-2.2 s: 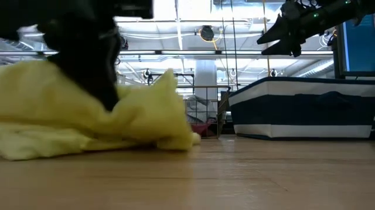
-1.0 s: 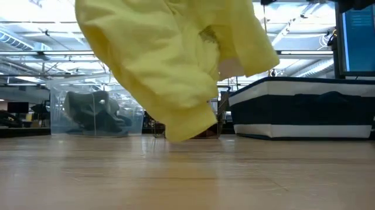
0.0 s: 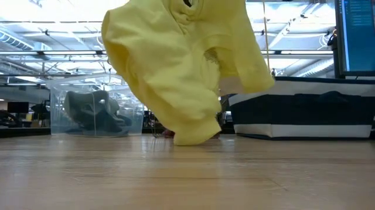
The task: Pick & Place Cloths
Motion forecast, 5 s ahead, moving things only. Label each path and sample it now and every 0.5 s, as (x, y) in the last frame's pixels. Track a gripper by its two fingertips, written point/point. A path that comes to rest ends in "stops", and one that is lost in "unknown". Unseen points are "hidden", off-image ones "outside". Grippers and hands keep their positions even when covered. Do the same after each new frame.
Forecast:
yellow garment: (185, 61) (178, 59) (171, 57) (165, 55) (168, 58) (193, 71) (213, 44) (233, 18) (246, 28) (259, 46) (268, 65)
robot's left gripper: (191, 13)/(191, 12) (191, 6)/(192, 5) outside outside outside outside outside (140, 10)/(141, 7) (128, 31)/(129, 28) (129, 12)/(130, 7) (130, 11)/(131, 5)
robot's right gripper: outside (190, 4)/outside (195, 28)/(193, 11) (194, 35)/(191, 22) (193, 32)/(192, 29) (201, 37)/(202, 34) outside outside outside (260, 25)/(262, 22) (270, 43)/(271, 40)

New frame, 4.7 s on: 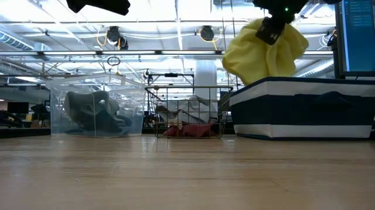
yellow garment: (265, 54) (271, 73) (272, 69) (269, 49) (267, 29) (268, 12) (255, 8) (238, 6) (245, 28) (262, 63) (276, 92)
robot's left gripper: (129, 11)/(131, 5) (130, 11)/(131, 5) (130, 11)/(131, 5) (130, 11)/(131, 5) (131, 8)/(133, 2) (132, 8)/(133, 1) (132, 6)/outside (132, 5)/outside (134, 6)/outside stops
robot's right gripper: (265, 32)/(267, 29) (272, 54)/(275, 51) (276, 59)/(278, 56) (288, 32)/(291, 30) (279, 7)/(282, 7) outside outside outside (247, 6)/(248, 5) (270, 41)/(271, 40) (290, 93)/(291, 91)

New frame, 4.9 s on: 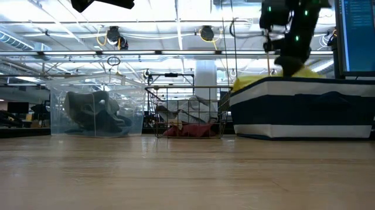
yellow garment: (275, 90) (280, 98) (281, 98) (283, 97) (283, 96) stops
robot's left gripper: (135, 4)/outside (135, 4)/outside outside outside outside outside outside outside outside (146, 2)/outside (156, 9)/(156, 5)
robot's right gripper: (287, 84)/(288, 82) (303, 110)/(304, 108) (299, 102)/(301, 100) (298, 95)/(302, 94) (297, 91)/(302, 90) (296, 82)/(301, 84) (288, 61)/(294, 65) (292, 34)/(294, 45) (302, 12)/(298, 23) outside outside

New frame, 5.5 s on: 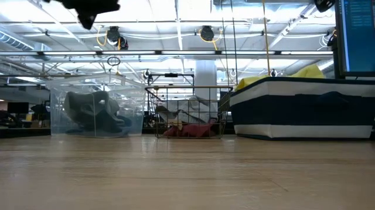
robot's left gripper: (122, 5)/outside (95, 19)/(92, 14) (88, 31)/(85, 26) (88, 39)/(85, 35) (89, 40)/(86, 36) (87, 43)/(84, 40) (89, 51)/(85, 48) stops
robot's right gripper: outside (313, 5)/(313, 5) (319, 17)/(319, 17) (299, 42)/(299, 42) (311, 45)/(311, 45) (314, 60)/(314, 60) (314, 62)/(314, 62) stops

